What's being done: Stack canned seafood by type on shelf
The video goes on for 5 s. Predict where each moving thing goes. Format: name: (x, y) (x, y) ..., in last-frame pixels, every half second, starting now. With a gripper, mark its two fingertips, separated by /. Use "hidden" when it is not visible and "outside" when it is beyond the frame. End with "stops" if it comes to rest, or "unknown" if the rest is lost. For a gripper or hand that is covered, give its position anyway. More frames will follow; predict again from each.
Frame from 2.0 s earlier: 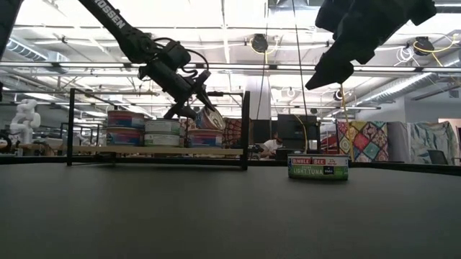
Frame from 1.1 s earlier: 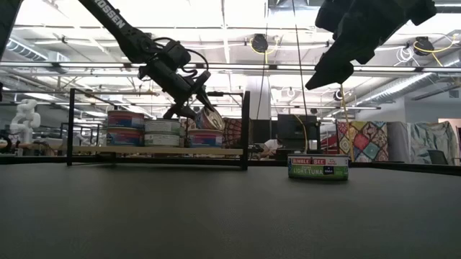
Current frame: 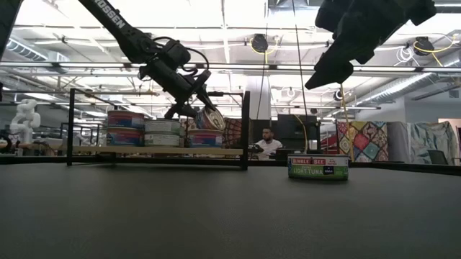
right gripper: (308, 90)/(305, 86) (305, 100)/(303, 96) (302, 96)/(299, 93) stops

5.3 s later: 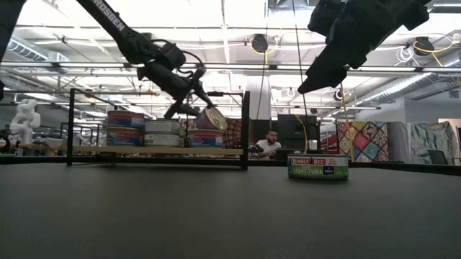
left gripper: (200, 115)/(214, 106) (200, 116)/(213, 107) (200, 117)/(213, 107) (197, 122)/(211, 111) (200, 109)/(208, 94) (239, 73)/(242, 64) (290, 89)/(291, 83) (311, 121)/(316, 112) (309, 123)/(315, 113) (305, 127)/(314, 117) (300, 134)/(311, 123)
right gripper: (300, 94)/(297, 91) (300, 94)/(297, 91) (300, 94)/(297, 91) (300, 94)/(297, 91) (300, 94)/(297, 91) (310, 103)/(307, 99) (335, 117)/(332, 113) (352, 119)/(348, 115) outside outside outside

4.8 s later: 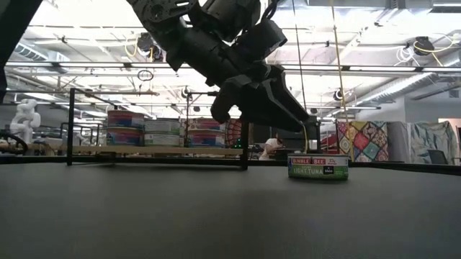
green Bumble Bee tuna can: (318, 167) (318, 167) (318, 167) (304, 166) stops
blue seafood can with barcode: hidden hidden (434, 165) (323, 162) (280, 161) (276, 161) (271, 161) (261, 158) (236, 125) (215, 109) (208, 113)
left gripper: (303, 131)/(314, 120) (295, 137)/(305, 127) (297, 135)/(306, 124) (285, 136)/(291, 123) (255, 152)/(264, 138) (254, 159)/(262, 145) (257, 156)/(263, 147) (253, 149)/(256, 144) (228, 115)/(232, 111) (210, 99)/(213, 96) (204, 104)/(207, 100)
right gripper: outside outside (452, 152)/(446, 149) (332, 151)/(328, 148) (290, 151)/(286, 146) (290, 135)/(286, 132) (295, 116)/(291, 113) (299, 99)/(296, 96) stops

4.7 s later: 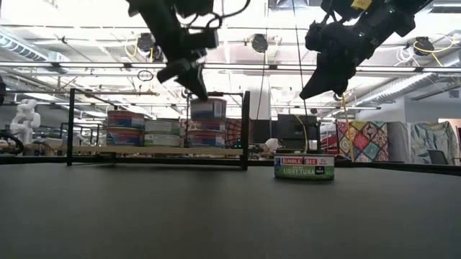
green Bumble Bee tuna can: (304, 167) (304, 167) (304, 167) (304, 167) (304, 167) (304, 167) (304, 167) (304, 167) (303, 160) (296, 141) (265, 90)
blue seafood can with barcode: (208, 110) (207, 114) (206, 119) stops
left gripper: (205, 101)/(207, 97) (204, 106)/(207, 103) (204, 112)/(207, 108) (208, 114)/(212, 110) (228, 102)/(237, 96) (248, 106)/(259, 98) (265, 133)/(276, 123) (282, 159)/(293, 147) (287, 155)/(295, 145) (284, 132)/(289, 126) (258, 76)/(262, 72)
right gripper: (303, 100)/(299, 96) (303, 99)/(299, 96) (303, 99)/(299, 96) (303, 98)/(300, 95) (305, 96)/(302, 92) (314, 98)/(310, 94) (333, 106)/(329, 102) (352, 114)/(348, 111) stops

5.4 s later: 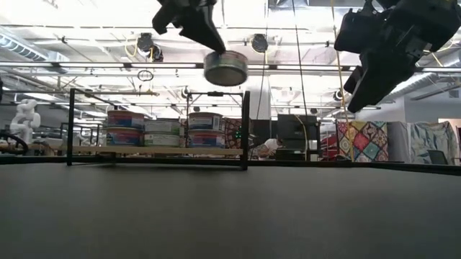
green Bumble Bee tuna can: (225, 68) (201, 88) (176, 107) (171, 117) (170, 119) stops
left gripper: (221, 53)/(225, 50) (199, 75)/(202, 73) (177, 97)/(180, 95) (171, 111)/(174, 108) (171, 113)/(174, 111) (174, 111)/(177, 108) (191, 81)/(194, 79) (213, 41)/(215, 38) (230, 44)/(232, 39) (236, 47)/(238, 41) (241, 71)/(242, 65)
right gripper: (352, 113)/(347, 109) (351, 112)/(346, 108) (350, 111)/(345, 107) (349, 111)/(345, 106) (349, 111)/(345, 106) (353, 110)/(345, 104) (371, 106)/(345, 92) outside outside outside (458, 155)/(441, 140)

